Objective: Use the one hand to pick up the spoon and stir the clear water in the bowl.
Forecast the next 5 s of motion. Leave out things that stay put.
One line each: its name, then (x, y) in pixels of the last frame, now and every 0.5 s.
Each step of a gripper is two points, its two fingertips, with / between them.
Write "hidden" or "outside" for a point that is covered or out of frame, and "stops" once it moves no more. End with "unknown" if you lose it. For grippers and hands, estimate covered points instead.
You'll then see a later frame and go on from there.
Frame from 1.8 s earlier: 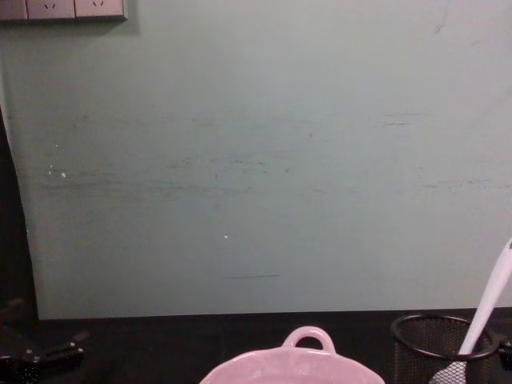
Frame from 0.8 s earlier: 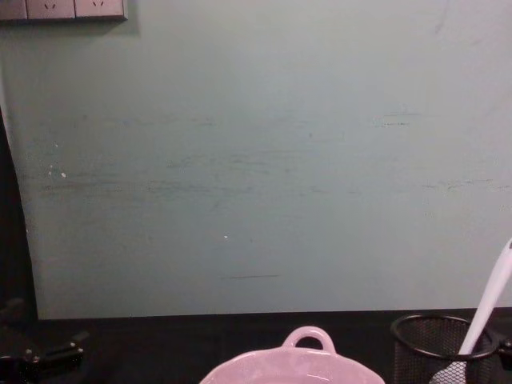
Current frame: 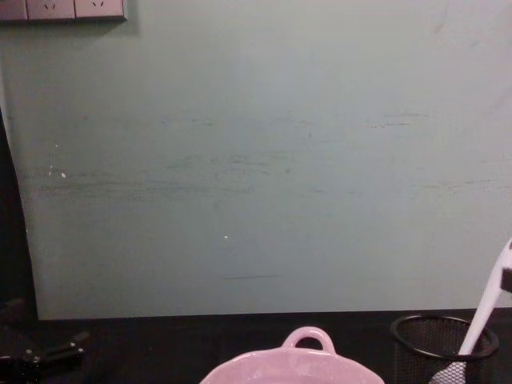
white silicone spatula: (475, 330) (475, 330) (474, 325) (469, 300) (464, 275) (458, 245) (451, 211) (424, 183) (331, 238) (269, 314) (285, 316)
robot's right gripper: (507, 277)/outside (481, 231)/outside (475, 241)/(505, 267) (489, 256)/(499, 264) (481, 217)/(488, 220) (445, 113)/(452, 113) (439, 95)/(446, 96) (433, 92)/(440, 93) (280, 138)/(287, 138) (244, 239)/(251, 237) (243, 244)/(249, 243)

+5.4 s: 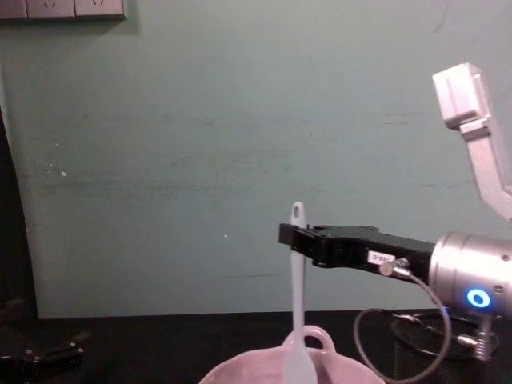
white silicone spatula: (298, 318) (277, 318) (257, 317) (271, 310) (316, 314) (288, 335) (256, 331) (302, 314) (312, 324) (245, 331) (237, 332)
robot's right gripper: (284, 232)/(291, 230) (285, 243)/(292, 241) (227, 240)/(235, 237) (254, 223)/(261, 222) (316, 223)/(323, 222) (267, 248)/(275, 245) (212, 244)/(220, 241) (281, 226)/(288, 224) (307, 231)/(314, 229) (216, 243)/(224, 240) (219, 236)/(226, 234)

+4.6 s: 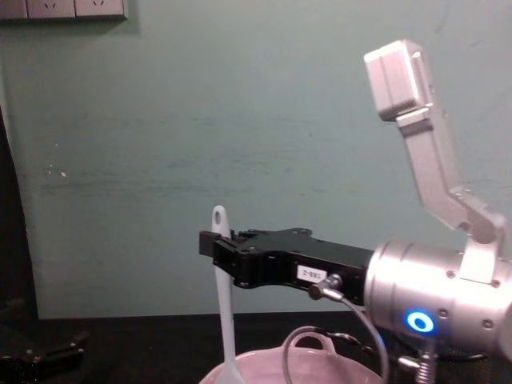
white silicone spatula: (228, 331) (240, 333) (251, 334) (263, 336) (269, 325) (294, 310) (326, 322) (242, 338) (241, 322) (289, 316) (318, 320)
robot's right gripper: (206, 241)/(214, 238) (238, 234)/(245, 232) (302, 226)/(309, 224) (240, 243)/(248, 240) (194, 232)/(202, 230) (274, 227)/(282, 225) (306, 229)/(313, 228) (222, 244)/(230, 242) (207, 230)/(215, 228) (300, 220)/(307, 218) (310, 230)/(317, 228)

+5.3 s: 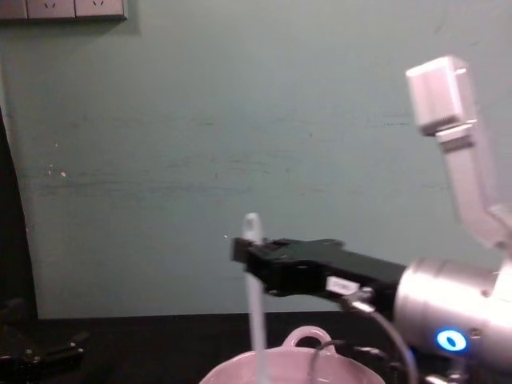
white silicone spatula: (258, 341) (225, 325) (306, 315) (305, 320) (255, 317) (280, 256) (355, 173) (420, 213) (446, 257) (446, 303) (461, 331)
robot's right gripper: (241, 246)/(249, 244) (201, 234)/(209, 232) (286, 229)/(293, 228) (305, 230)/(312, 228) (216, 237)/(224, 235) (262, 143)/(270, 142) (350, 74)/(357, 75) (418, 111)/(425, 111) (433, 164)/(440, 164) (446, 218)/(452, 220) (483, 245)/(496, 255)

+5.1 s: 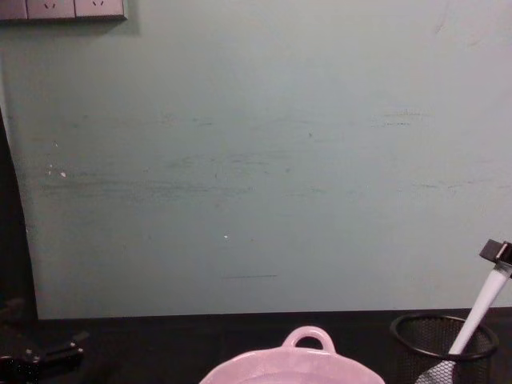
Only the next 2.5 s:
robot's right gripper: (489, 249)/(505, 262) (498, 245)/outside outside outside outside outside

